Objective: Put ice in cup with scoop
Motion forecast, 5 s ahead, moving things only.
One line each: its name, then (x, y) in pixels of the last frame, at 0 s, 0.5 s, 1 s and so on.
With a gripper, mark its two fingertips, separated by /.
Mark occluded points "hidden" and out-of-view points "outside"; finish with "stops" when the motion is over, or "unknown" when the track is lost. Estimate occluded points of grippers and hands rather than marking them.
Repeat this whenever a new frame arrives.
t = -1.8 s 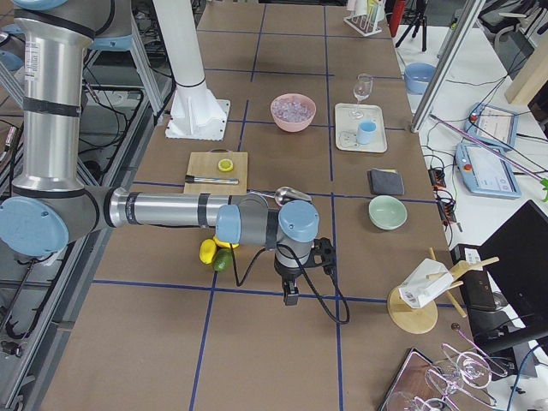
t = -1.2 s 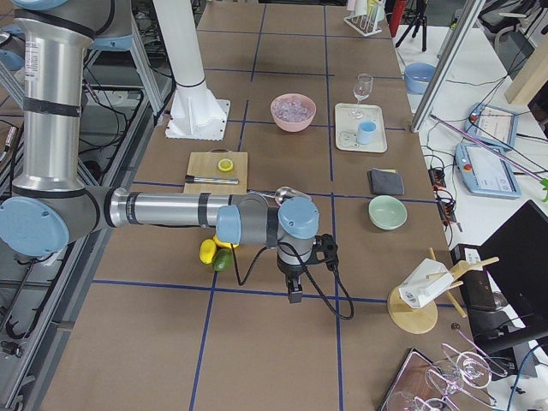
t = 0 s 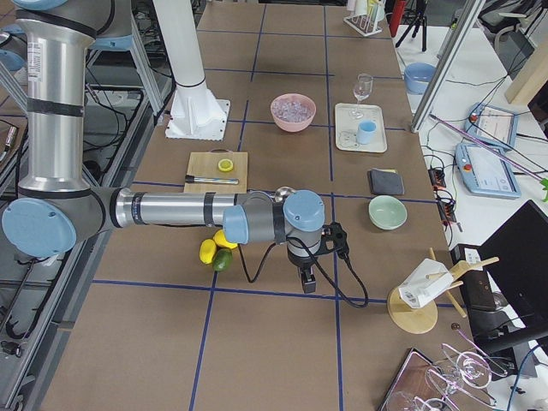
robot's left gripper: outside outside/(324, 1) (332, 22)/(317, 27) (321, 55)/(304, 56) (308, 84)/(290, 84) (304, 96)/(287, 96) (300, 104)/(283, 103) stops
robot's right gripper: (299, 257)/(306, 287) (306, 249)/(314, 277) (308, 246)/(315, 274) (308, 244)/(316, 272) (308, 241)/(316, 268) (308, 239)/(316, 266) (308, 235)/(316, 262) (307, 223)/(315, 249) (306, 210)/(313, 235) (294, 183)/(297, 206) (277, 168)/(278, 188)

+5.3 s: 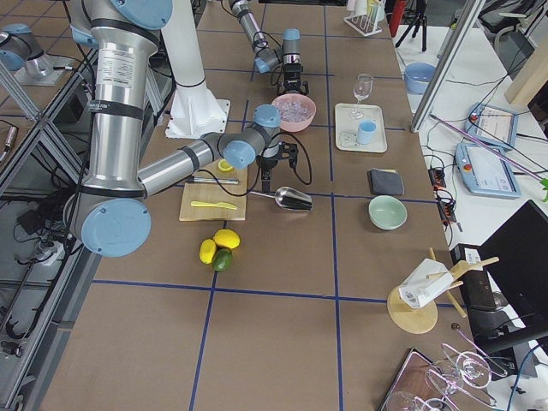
metal scoop: (289, 198) (289, 198) (289, 198) (290, 198) (292, 196) (292, 182) (292, 167) (291, 152) (288, 138) (284, 124) (280, 111)
robot's right gripper: (267, 172)/(267, 191) (260, 183)/(258, 199) (258, 191)/(257, 199) (258, 195)/(257, 199) (260, 193)/(259, 197) (267, 183)/(267, 187) (269, 171)/(270, 175) (271, 169)/(275, 172) (270, 151)/(275, 153) (269, 121)/(273, 123) (264, 111)/(268, 112)

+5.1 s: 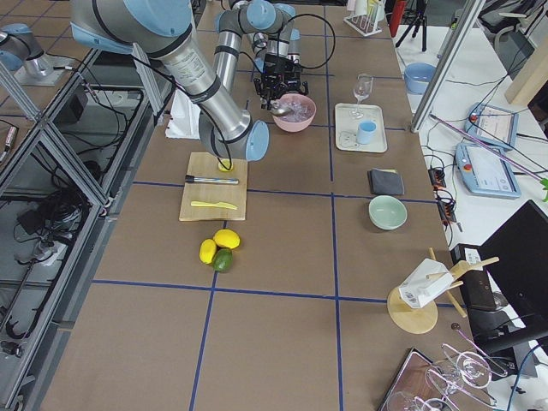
metal scoop: (280, 109) (280, 109) (280, 110) (280, 110) (280, 111) (281, 113) (282, 115) (284, 118) stops
robot's right gripper: (263, 110)/(268, 111) (260, 107)/(265, 108) (262, 106)/(267, 107) (262, 105)/(267, 106) (264, 108)/(268, 109) (265, 112)/(269, 113) (267, 117)/(271, 118) (267, 125)/(271, 126) (269, 130)/(273, 131) stops

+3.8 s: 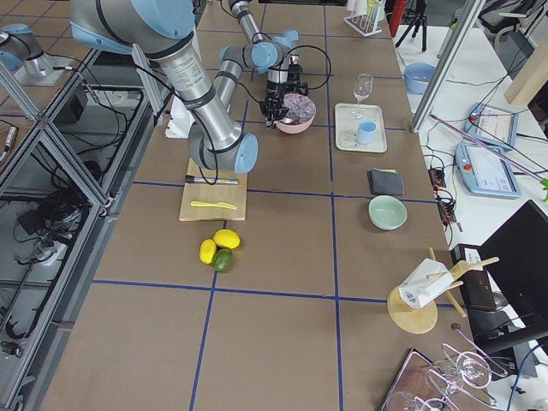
metal scoop: (285, 119) (286, 118) (287, 117) (288, 115) (289, 112) (289, 110) (290, 108) (291, 105) (292, 103) (304, 100) (327, 109)
robot's right gripper: (268, 128)/(272, 129) (269, 131)/(272, 132) (271, 127)/(274, 129) (271, 127)/(275, 129) (270, 124)/(274, 126) (269, 121)/(272, 123) (267, 117)/(271, 119) (268, 114)/(271, 116) (271, 113)/(275, 115) (282, 111)/(285, 114) (302, 117)/(304, 120)

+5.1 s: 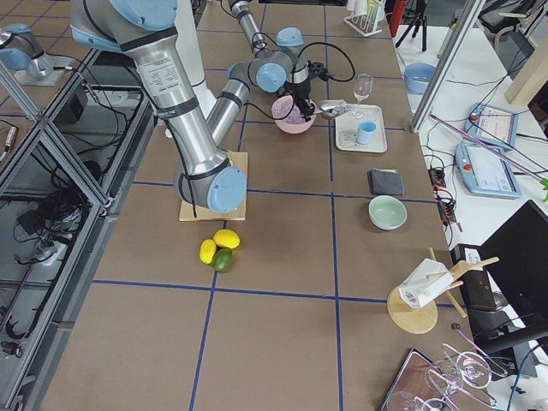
metal scoop: (330, 110) (339, 117) (347, 124) (349, 123) (349, 121) (349, 119) (349, 119) (349, 117) (345, 118) (333, 126) (322, 134)
robot's right gripper: (305, 118)/(308, 121) (324, 126)/(327, 129) (326, 130)/(329, 133) (326, 125)/(329, 128) (330, 122)/(333, 124) (330, 120)/(333, 123) (330, 120)/(334, 122) (330, 119)/(333, 121) (324, 113)/(327, 115) (303, 112)/(304, 115) (289, 124)/(289, 127)

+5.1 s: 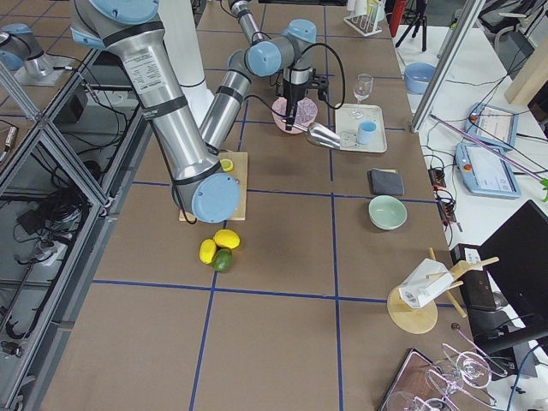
metal scoop: (320, 135) (311, 156) (301, 177) (294, 192) (294, 194) stops
robot's left gripper: (302, 106)/(284, 107) (302, 106)/(284, 107) (302, 106)/(284, 107) (301, 106)/(284, 107) (301, 106)/(283, 107) (301, 106)/(283, 107) (301, 106)/(283, 107) (300, 102)/(282, 103) (309, 90)/(291, 91) (325, 74)/(309, 78) (340, 43)/(327, 49)
robot's right gripper: (288, 127)/(288, 130) (280, 156)/(279, 160) (268, 177)/(268, 181) (264, 189)/(263, 193) (263, 192)/(262, 196) (263, 187)/(260, 198) (270, 181)/(268, 199) (283, 199)/(288, 220) (265, 235)/(273, 261) (251, 247)/(254, 276) (252, 250)/(254, 280)

